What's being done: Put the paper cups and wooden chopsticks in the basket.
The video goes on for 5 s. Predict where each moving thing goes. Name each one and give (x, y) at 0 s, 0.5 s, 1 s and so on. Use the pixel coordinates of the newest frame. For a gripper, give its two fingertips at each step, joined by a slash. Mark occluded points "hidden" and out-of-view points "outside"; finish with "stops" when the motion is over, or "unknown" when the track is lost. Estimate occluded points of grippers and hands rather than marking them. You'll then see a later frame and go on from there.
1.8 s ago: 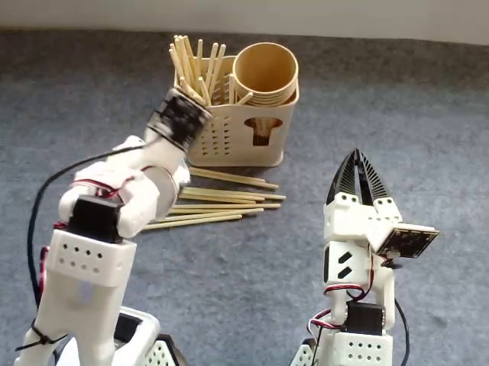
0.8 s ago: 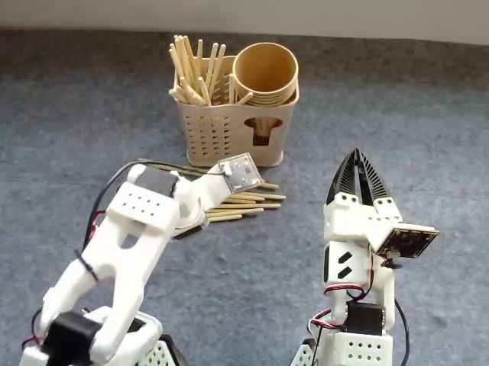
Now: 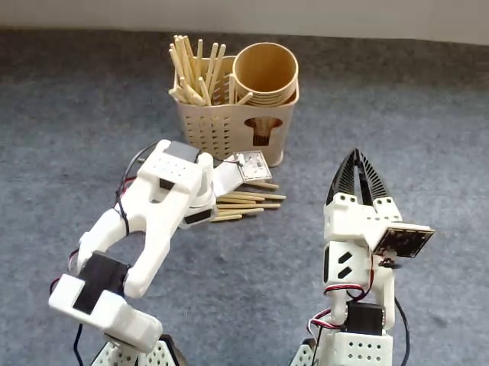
wooden chopstick: (196, 217) (195, 218) (194, 221) (191, 227) (188, 232) (185, 234) (183, 231) (183, 223) (183, 201) (180, 165) (178, 131)
wooden chopstick: (174, 224) (174, 225) (173, 227) (170, 233) (167, 238) (163, 241) (161, 240) (161, 234) (162, 216) (163, 185) (162, 154)
left gripper: (187, 206)/(193, 223) (189, 208)/(194, 224) (190, 212)/(194, 226) (188, 221)/(191, 230) (186, 229)/(189, 235) (182, 231)/(184, 237) (176, 230)/(179, 236) (174, 224)/(178, 229) (172, 204)/(176, 209) (168, 169)/(174, 173) (169, 131)/(176, 134)

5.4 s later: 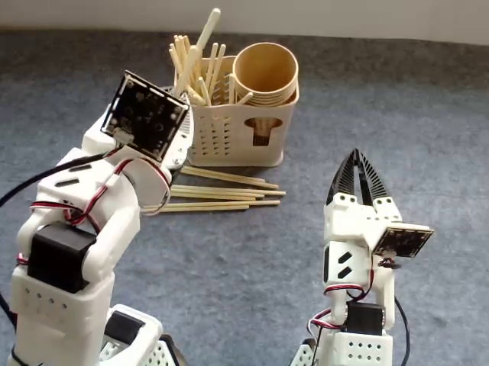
wooden chopstick: (176, 93) (163, 38) (172, 20) (182, 37) (192, 95) (191, 104) stops
wooden chopstick: (163, 119) (159, 65) (170, 39) (181, 52) (190, 101) (189, 108) stops
left gripper: (174, 88)/(182, 92) (159, 5)/(173, 7) (167, 0)/(181, 0) (175, 0)/(186, 0) (183, 21)/(205, 23) (170, 40)/(194, 43) (140, 80)/(150, 82) (120, 118)/(129, 118) (96, 154)/(112, 149) (83, 187)/(100, 181) (70, 213)/(86, 207)
right gripper: (355, 149)/(358, 149) (355, 149)/(358, 149) (355, 149)/(358, 149) (355, 149)/(358, 149) (355, 149)/(358, 149) (355, 149)/(358, 149) (355, 149)/(358, 149) (355, 149)/(358, 149) (355, 149)/(358, 149) (355, 149)/(358, 149) (338, 168)/(342, 168)

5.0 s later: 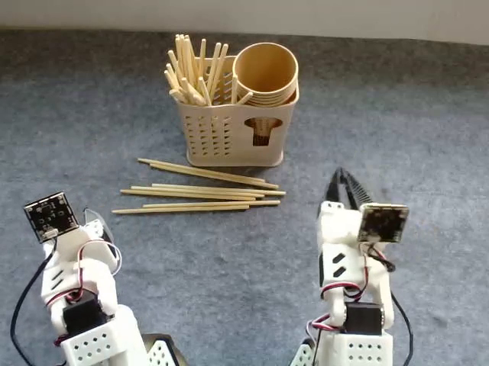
wooden chopstick: (181, 209) (181, 209) (181, 209) (181, 209) (181, 209) (181, 209) (181, 210) (181, 212) (181, 213) (181, 213) (191, 218)
wooden chopstick: (212, 204) (212, 204) (212, 204) (212, 204) (212, 204) (212, 204) (210, 206) (208, 208) (208, 209) (208, 210) (218, 216)
right gripper: (338, 168)/(342, 168) (302, 183)/(306, 182) (265, 198)/(270, 195) (237, 203)/(244, 196) (218, 206)/(228, 195) (210, 217)/(220, 204) (212, 217)/(222, 204) (217, 219)/(225, 207) (216, 218)/(223, 208) (216, 217)/(221, 209) (219, 221)/(224, 213)

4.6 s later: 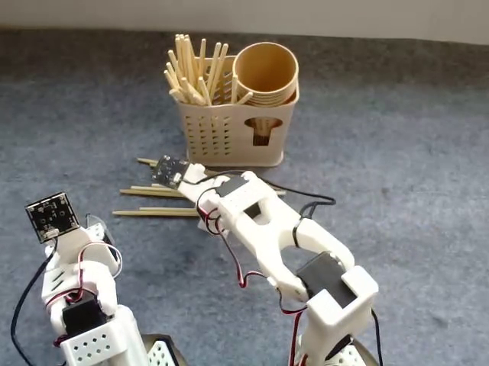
wooden chopstick: (181, 213) (194, 220) (206, 226) (206, 226) (203, 227) (198, 224) (197, 195) (189, 156) (177, 91) (185, 75) (205, 92)
wooden chopstick: (208, 210) (220, 218) (233, 225) stops
right gripper: (215, 217)/(221, 209) (220, 222)/(225, 215) (225, 226)/(229, 220) (219, 232)/(224, 222) (215, 236)/(219, 227) (213, 234)/(216, 229) (209, 212)/(212, 208) (202, 180)/(206, 177) (185, 117)/(192, 113) (185, 84)/(195, 79) (198, 73)/(210, 65)

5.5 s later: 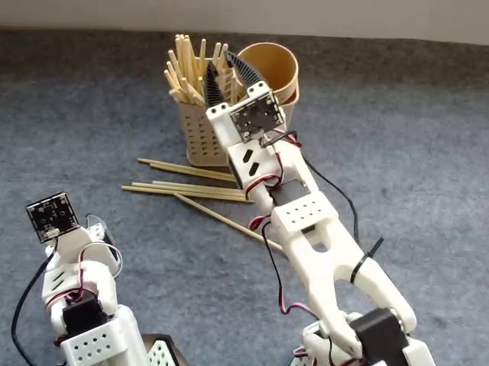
wooden chopstick: (235, 224) (235, 224) (235, 224) (235, 224) (235, 224) (235, 225) (240, 242) (237, 233) (228, 223) (220, 208) (211, 185)
right gripper: (210, 61)/(225, 51) (199, 108)/(214, 98) (192, 156)/(207, 145) (203, 198)/(217, 187) (207, 219)/(218, 206) (210, 221)/(221, 208) (217, 228)/(222, 222) (217, 218)/(221, 215) (214, 205)/(218, 202) (208, 191)/(213, 188) (202, 172)/(209, 169)

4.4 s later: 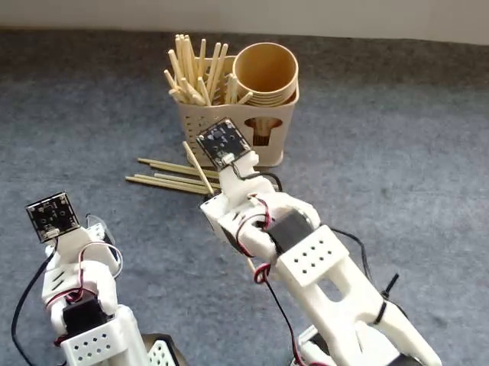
wooden chopstick: (222, 213) (213, 190) (205, 158) (212, 106) (223, 50) (217, 82) (212, 113) stops
right gripper: (209, 194)/(214, 191) (203, 175)/(209, 172) (199, 145)/(208, 143) (206, 90)/(216, 89) (215, 30)/(226, 29) (214, 41)/(228, 36) (213, 52)/(229, 43) (201, 136)/(217, 127) (214, 194)/(226, 182) (218, 198)/(228, 186) (219, 199)/(229, 187)

